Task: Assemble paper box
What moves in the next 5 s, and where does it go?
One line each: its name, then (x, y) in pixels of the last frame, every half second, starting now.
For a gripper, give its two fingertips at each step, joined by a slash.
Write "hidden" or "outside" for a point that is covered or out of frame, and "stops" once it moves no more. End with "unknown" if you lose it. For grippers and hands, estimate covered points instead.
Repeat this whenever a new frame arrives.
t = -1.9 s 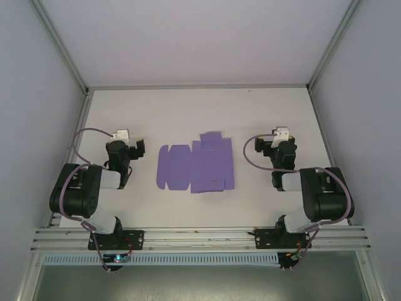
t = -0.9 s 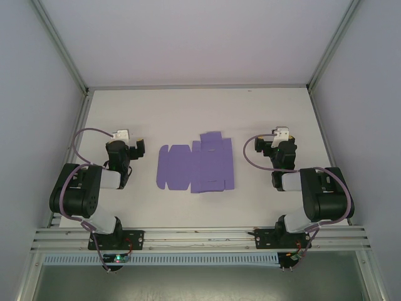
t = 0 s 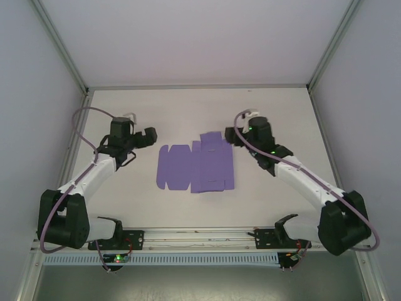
purple paper box blank: (197, 165) (196, 164) (194, 160) (194, 152) (194, 137) (194, 129) (197, 139) (197, 164) (196, 171) stops
robot's left gripper: (133, 137)/(153, 132) (148, 154)/(166, 150) (168, 160)/(179, 156) (175, 152)/(176, 152) (170, 133)/(171, 133) (168, 133)/(169, 133) (144, 143)/(161, 138) (138, 152)/(157, 147) (165, 139)/(181, 133) (181, 141)/(194, 136) (187, 142)/(198, 138)
robot's right gripper: (228, 127)/(241, 127) (218, 157)/(225, 158) (216, 154)/(222, 155) (220, 149)/(233, 151) (231, 144)/(243, 144) (228, 137)/(230, 136) (227, 138)/(227, 138) (221, 150)/(221, 150) (210, 149)/(210, 149) (210, 146)/(210, 146) (210, 145)/(210, 145)

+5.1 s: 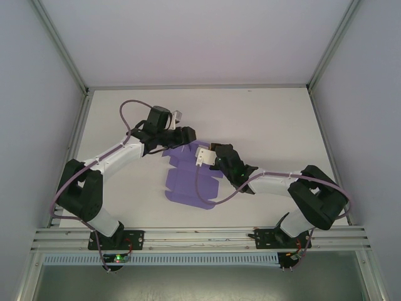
purple paper box blank: (194, 173) (195, 171) (197, 169) (197, 168) (196, 168) (195, 168) (197, 166) (199, 165) (197, 168) (197, 168) (200, 169)
robot's left gripper: (189, 141)/(197, 138) (192, 140)/(193, 140) (165, 148)/(184, 143) (143, 168)/(162, 161) (165, 160)/(178, 156) (180, 160)/(183, 159) (172, 159)/(184, 157) (152, 150)/(171, 146) (153, 144)/(172, 137) (150, 146)/(166, 139) (169, 158)/(178, 156)

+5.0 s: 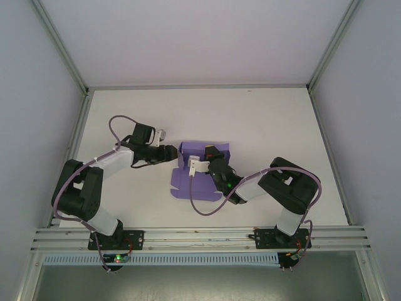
robot's left gripper: (169, 158)/(178, 156) (176, 158)/(185, 159) (182, 155)/(189, 158) (186, 152)/(187, 152) (186, 149)/(187, 149) (185, 148)/(186, 148) (181, 148)/(186, 149) (175, 150)/(186, 153) (184, 155)/(185, 155) (181, 153)/(182, 153) (178, 151)/(178, 151)
robot's right gripper: (207, 146)/(207, 146) (207, 147)/(207, 147) (208, 148)/(208, 148) (206, 149)/(206, 148) (206, 148)/(206, 148) (206, 148)/(206, 148) (205, 148)/(205, 148) (206, 149)/(206, 148) (206, 149)/(207, 147) (213, 141)/(234, 125) (221, 142)/(243, 131)

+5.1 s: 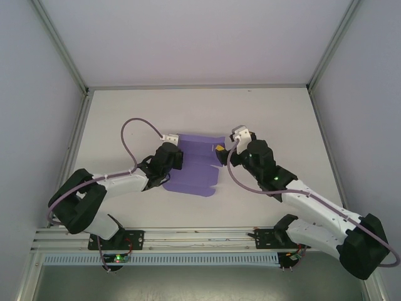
robot's right gripper: (219, 144)/(240, 134) (235, 140)/(238, 139) (223, 145)/(227, 143) (226, 144)/(237, 138) (231, 138)/(248, 130) (218, 146)/(233, 135) (208, 152)/(225, 138) (213, 145)/(231, 129) (215, 139)/(216, 139) (208, 135)/(211, 134) (219, 132)/(226, 131)

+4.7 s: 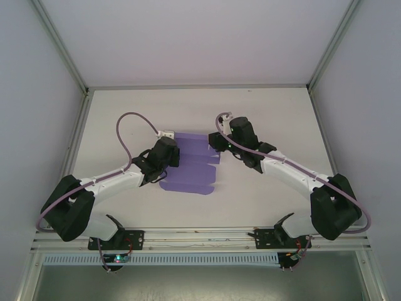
purple paper box blank: (190, 162) (191, 160) (191, 158) (191, 157) (192, 157) (193, 157) (190, 157) (188, 156) (192, 154) (192, 155) (194, 157)
robot's right gripper: (209, 135)/(213, 134) (223, 131)/(225, 131) (209, 139)/(210, 139) (205, 139)/(210, 138) (222, 147)/(229, 147) (227, 154)/(239, 153) (222, 153)/(238, 151) (215, 150)/(233, 146) (205, 149)/(223, 142) (217, 152)/(236, 141) (239, 142)/(258, 137)

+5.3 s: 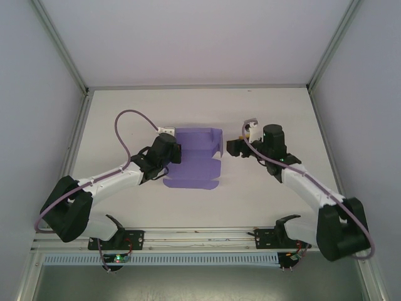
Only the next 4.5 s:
purple paper box blank: (194, 157) (192, 157) (192, 157) (193, 156) (198, 154) (198, 154) (197, 155) (198, 153) (198, 151) (199, 150)
robot's left gripper: (177, 147)/(177, 147) (175, 147)/(176, 147) (175, 146)/(176, 146) (175, 146)/(175, 146) (178, 146)/(178, 146) (180, 144)/(180, 144) (179, 145)/(180, 145) (179, 144)/(180, 144) (178, 144)/(179, 144) (180, 137)/(181, 137)
robot's right gripper: (226, 141)/(238, 136) (204, 144)/(212, 139) (201, 144)/(212, 139) (204, 139)/(210, 137) (214, 135)/(215, 134) (213, 131)/(214, 131) (198, 140)/(217, 132) (212, 141)/(227, 138) (213, 140)/(213, 140) (202, 142)/(223, 138)

